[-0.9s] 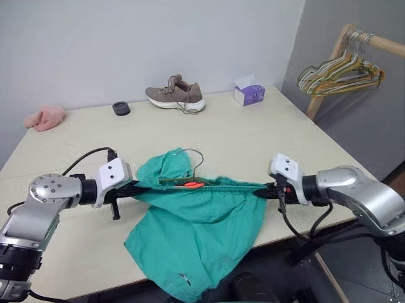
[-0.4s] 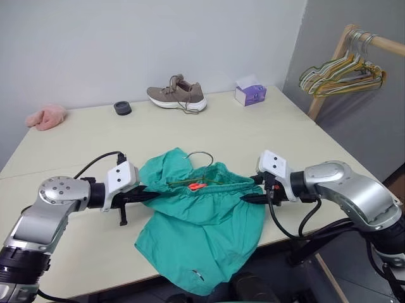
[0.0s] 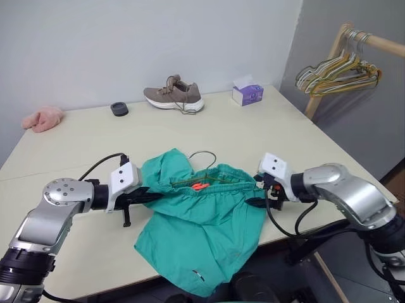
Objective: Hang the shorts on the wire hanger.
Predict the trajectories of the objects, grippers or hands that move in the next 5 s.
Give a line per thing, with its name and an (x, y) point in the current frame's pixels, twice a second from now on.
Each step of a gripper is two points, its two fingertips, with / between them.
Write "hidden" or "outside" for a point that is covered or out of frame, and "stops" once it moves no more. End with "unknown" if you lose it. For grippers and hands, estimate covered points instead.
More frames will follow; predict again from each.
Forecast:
green shorts: (200, 220) (201, 220) (204, 219) (217, 212) (270, 201) (337, 176) (375, 173) (379, 176) (377, 183) (379, 193) (379, 194)
green wire hanger: (206, 179) (208, 178) (212, 171) (236, 162) (312, 156) hidden hidden hidden hidden hidden hidden
left gripper: (165, 195)/(162, 193) (166, 194)/(164, 192) (163, 182)/(158, 172) (164, 182)/(153, 162) (202, 185)/(196, 157) (240, 173)/(235, 140) (265, 166)/(260, 129) (273, 162)/(270, 126) (276, 163)/(273, 126) (275, 162)/(272, 126) (271, 160)/(268, 125)
right gripper: (244, 201)/(252, 177) (234, 197)/(238, 189) (237, 194)/(240, 190) (254, 192)/(257, 190) (314, 194)/(318, 191) outside outside outside outside outside outside

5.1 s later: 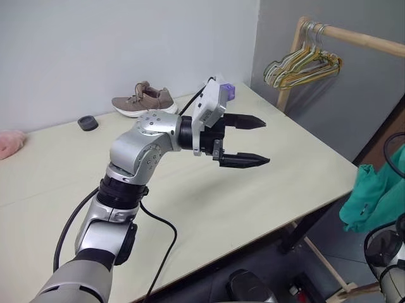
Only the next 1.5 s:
green shorts: (378, 194) (373, 196) (387, 199) (399, 268)
left gripper: (270, 160)/(266, 124) (255, 151)/(248, 119) (156, 143)/(125, 141) (128, 169)/(89, 170)
right gripper: outside (366, 108)/(397, 98) (259, 146)/(283, 134) (234, 153)/(254, 144)

